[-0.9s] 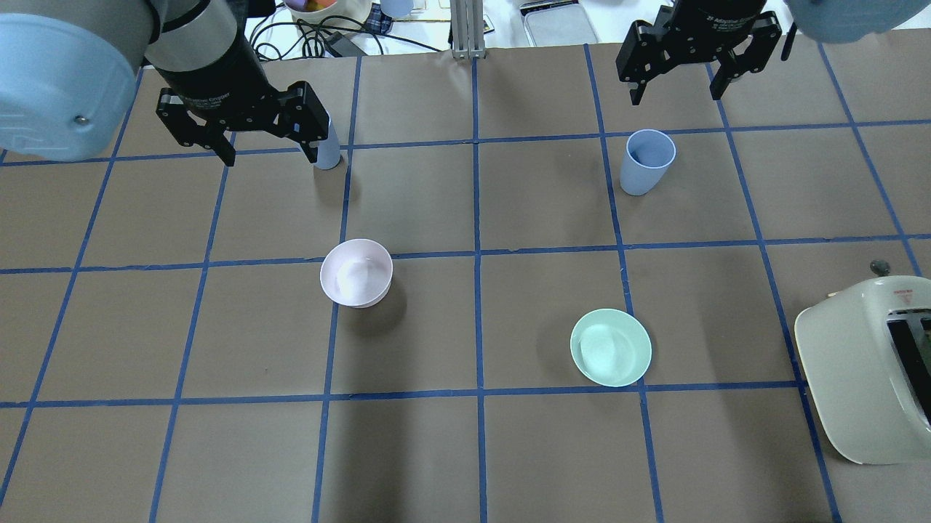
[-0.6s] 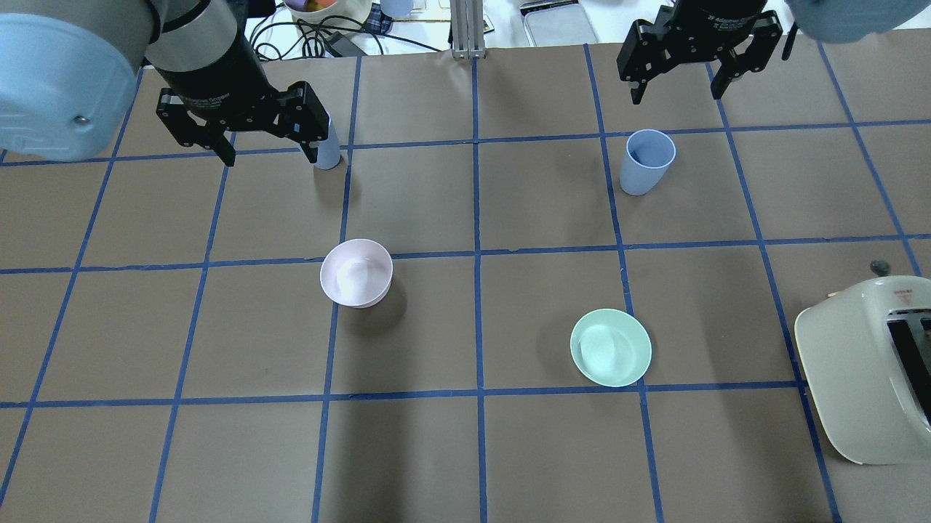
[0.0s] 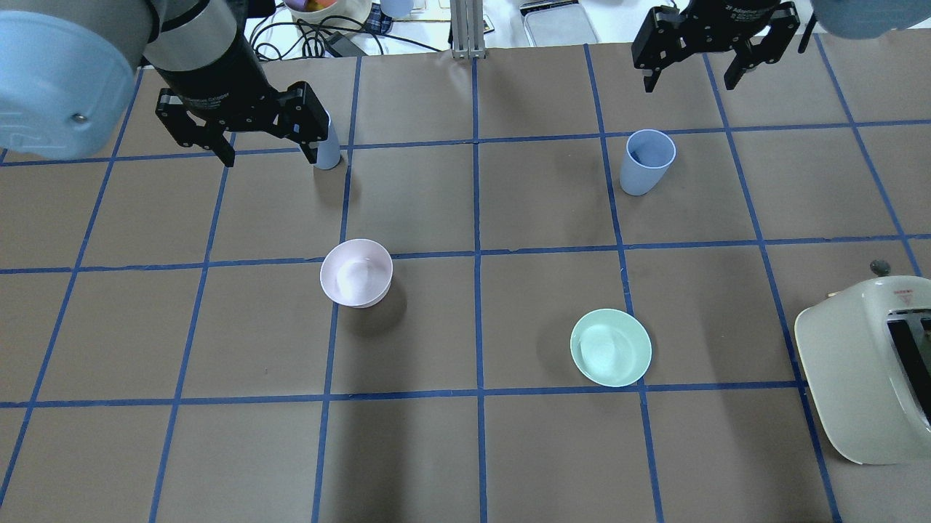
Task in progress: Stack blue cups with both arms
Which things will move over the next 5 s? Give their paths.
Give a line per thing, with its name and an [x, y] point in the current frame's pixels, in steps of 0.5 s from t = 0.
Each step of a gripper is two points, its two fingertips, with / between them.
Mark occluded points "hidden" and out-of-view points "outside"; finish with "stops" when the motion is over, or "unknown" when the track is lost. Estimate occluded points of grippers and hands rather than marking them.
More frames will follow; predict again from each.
blue cup: [316, 137] [316, 137] [316, 137] [316, 137] [316, 137] [317, 139] [372, 135] [458, 175] [471, 185] [480, 192] [480, 192]
robot's left gripper: [235, 161]/[310, 157] [236, 162]/[311, 158] [257, 132]/[325, 129] [290, 110]/[346, 107] [298, 124]/[345, 120] [323, 133]/[334, 132] [388, 126]/[390, 126] [475, 170]/[477, 170] [487, 187]/[498, 186] [427, 180]/[483, 177] [348, 202]/[419, 201]

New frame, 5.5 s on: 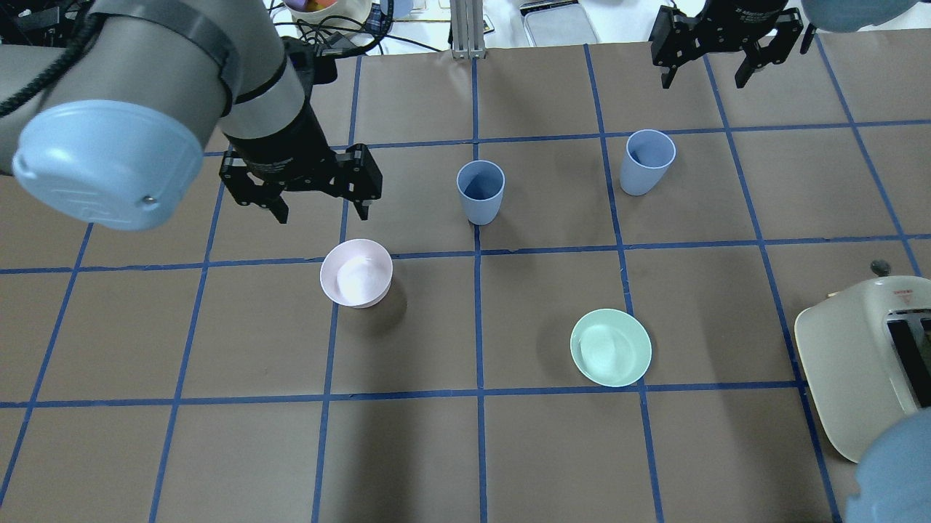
blue cup: [646, 161] [646, 161] [646, 161] [646, 161] [645, 159] [612, 140] [524, 139] [486, 152] [477, 162] stops
robot's left gripper: [272, 214]/[345, 211] [239, 201]/[313, 198] stops
robot's right gripper: [665, 85]/[730, 85] [649, 116]/[706, 117] [650, 138]/[704, 140] [651, 153]/[697, 156] [662, 155]/[671, 156] [643, 134]/[646, 134] [552, 134]/[555, 135] [507, 150]/[510, 150] [503, 158]/[506, 158] [501, 163]/[504, 164] [503, 132]/[546, 138]

